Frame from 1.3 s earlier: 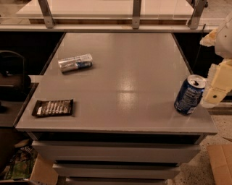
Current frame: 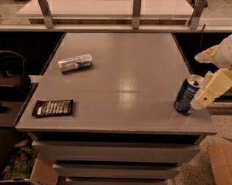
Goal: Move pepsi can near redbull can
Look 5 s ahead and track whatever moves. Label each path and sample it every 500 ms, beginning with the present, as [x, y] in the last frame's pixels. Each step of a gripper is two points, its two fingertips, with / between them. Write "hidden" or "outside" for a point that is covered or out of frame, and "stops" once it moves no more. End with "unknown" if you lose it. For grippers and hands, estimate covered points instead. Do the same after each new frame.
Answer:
blue pepsi can: [190, 95] [190, 95] [190, 95] [190, 95] [190, 94] [191, 94] [192, 91] [193, 88] [198, 76] [188, 70] [178, 64]
robot gripper with cream fingers: [193, 106]/[196, 58] [189, 107]/[197, 65] [187, 108]/[199, 70] [186, 107]/[200, 73] [185, 103]/[198, 76] [185, 98]/[195, 79] [186, 94]/[195, 77] [188, 90]/[197, 73] [192, 78]/[202, 62] [183, 73]/[191, 56] [173, 67]/[181, 51]

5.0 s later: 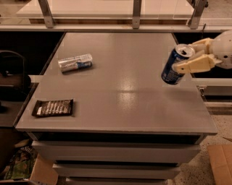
blue pepsi can: [178, 64] [156, 57] [135, 52] [118, 51] [102, 53] [102, 54] [101, 56] [100, 56] stops
robot gripper with cream fingers: [173, 67]/[181, 51] [153, 60]/[160, 43] [132, 56]/[139, 39] [114, 55]/[120, 38] [98, 56]/[103, 39] [97, 57]/[102, 41] [96, 58]/[102, 42] [96, 58]/[101, 43] stops

